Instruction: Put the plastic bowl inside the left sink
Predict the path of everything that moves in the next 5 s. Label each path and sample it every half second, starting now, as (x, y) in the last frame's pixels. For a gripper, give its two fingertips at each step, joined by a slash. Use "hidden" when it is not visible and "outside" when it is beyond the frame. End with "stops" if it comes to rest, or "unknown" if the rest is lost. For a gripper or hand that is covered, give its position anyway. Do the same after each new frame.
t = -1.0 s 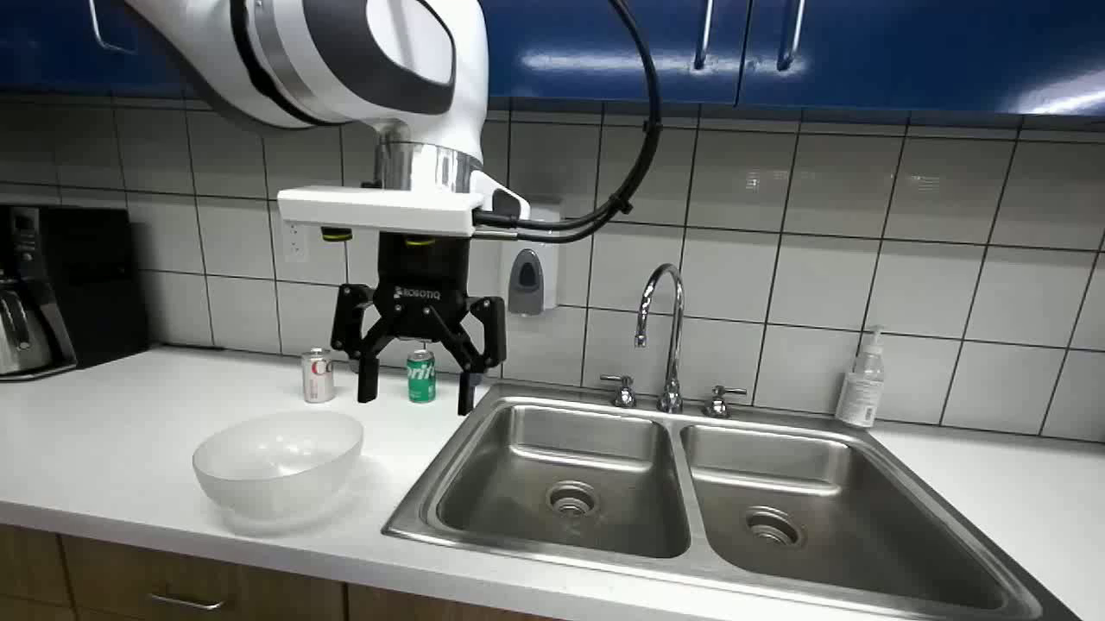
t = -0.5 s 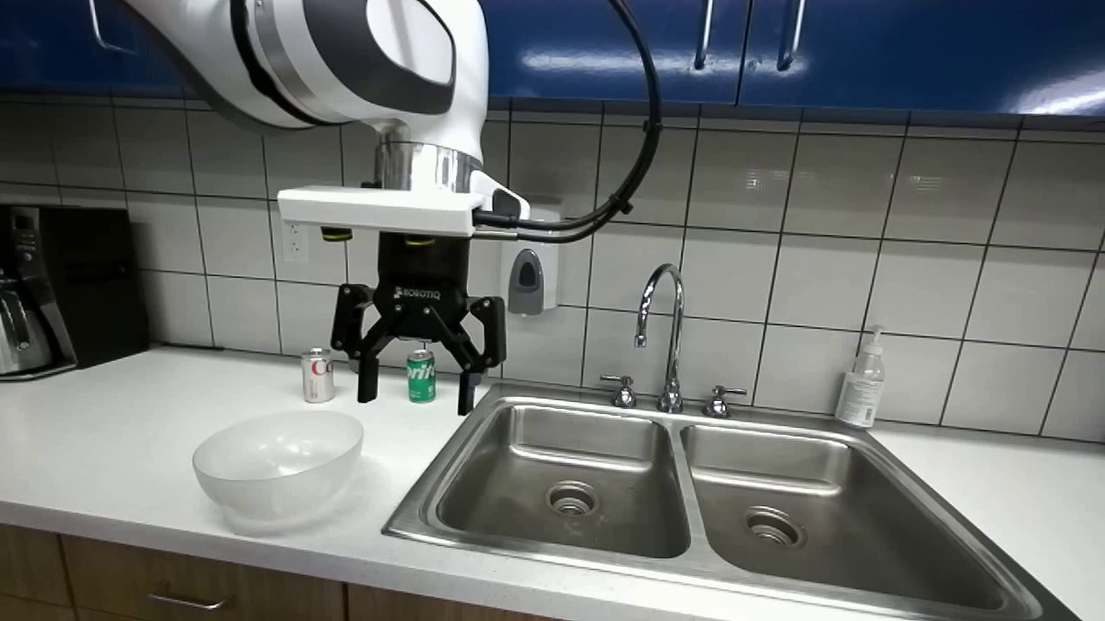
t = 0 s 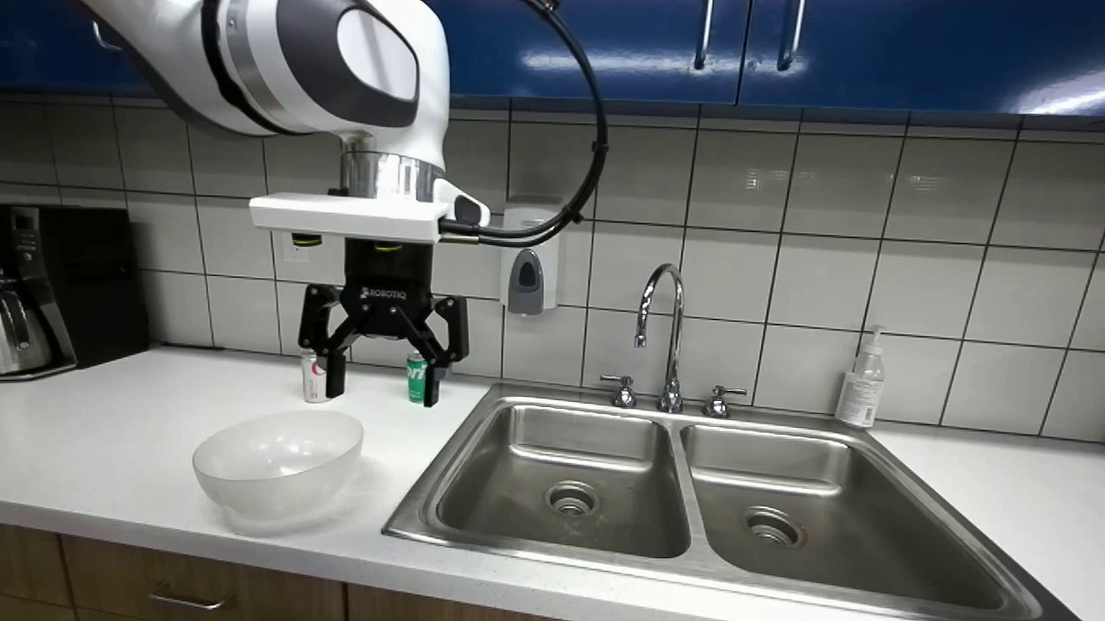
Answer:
translucent plastic bowl: (278, 467) (278, 467) (278, 467) (278, 467) (278, 467) (278, 467) (278, 467) (278, 467) (278, 467) (301, 449) (323, 432)
gripper: (432, 405)/(341, 399) (363, 398)/(275, 398) (297, 406)/(206, 409) (214, 413)/(116, 415) (168, 427)/(69, 433) (182, 452)/(92, 460) (221, 443)/(144, 451) (238, 456)/(170, 463) (238, 455)/(212, 457) (240, 444)/(236, 444) (255, 427)/(252, 427)

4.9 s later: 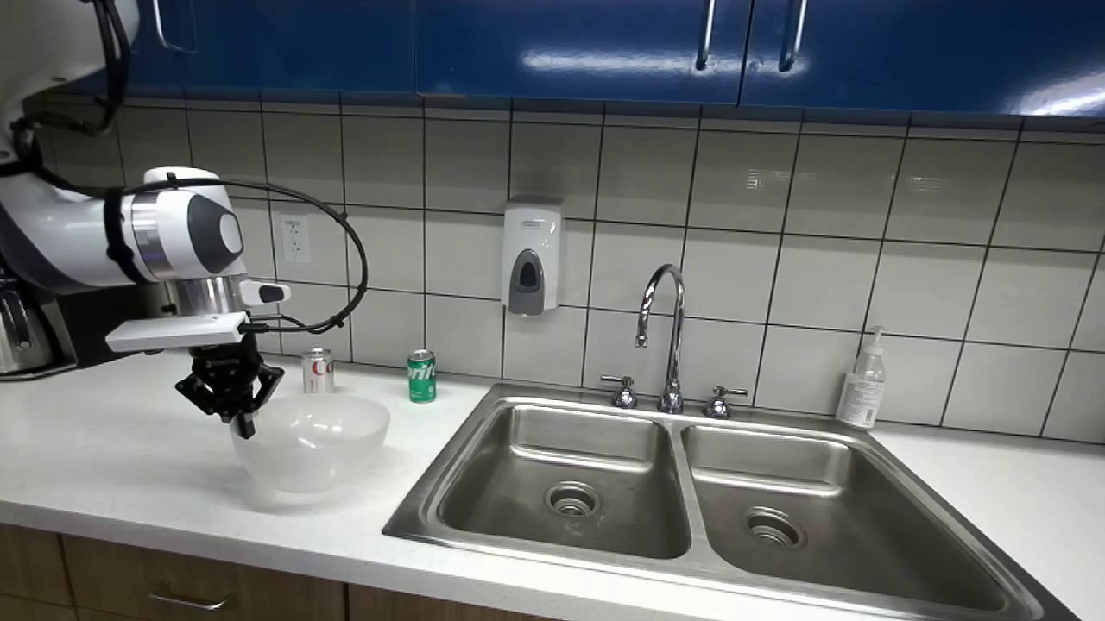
translucent plastic bowl: (311, 442) (358, 408) (447, 397) (507, 414) (566, 431) (592, 452) (596, 477) (597, 496) stops
gripper: (247, 435)/(243, 436) (297, 399)/(294, 399) (390, 387)/(387, 387) (453, 406)/(450, 407) (513, 421)/(510, 421) (539, 439)/(537, 439) (545, 464)/(543, 464) (547, 480)/(544, 480) (557, 478)/(538, 476) (572, 460)/(531, 456) (575, 434)/(530, 430)

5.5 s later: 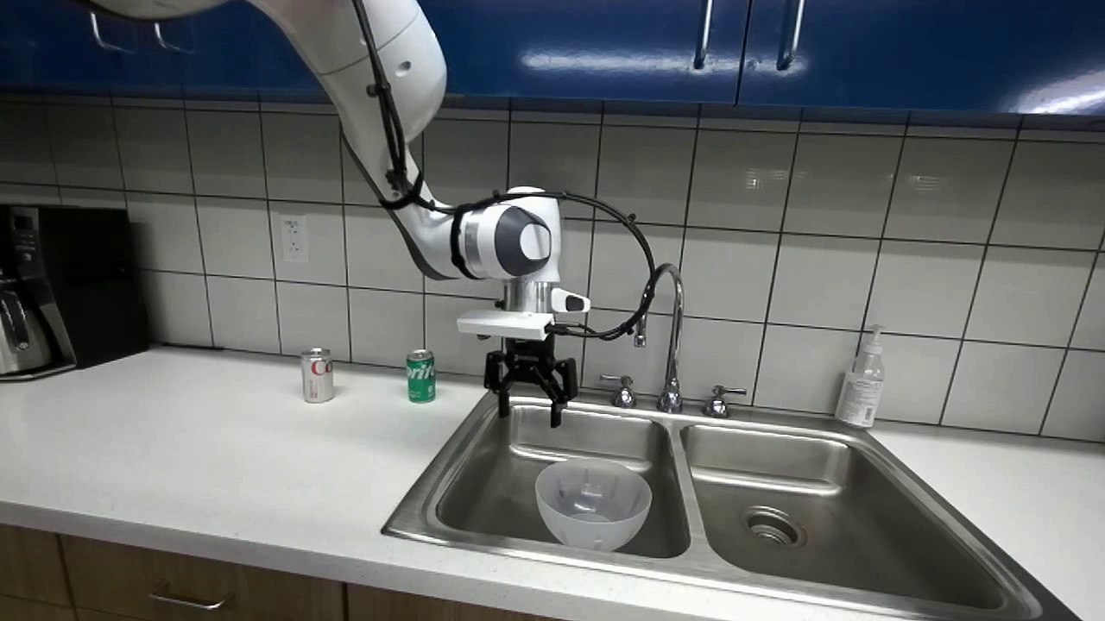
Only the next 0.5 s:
gripper: (554, 427)/(505, 420) (493, 428)/(437, 419)

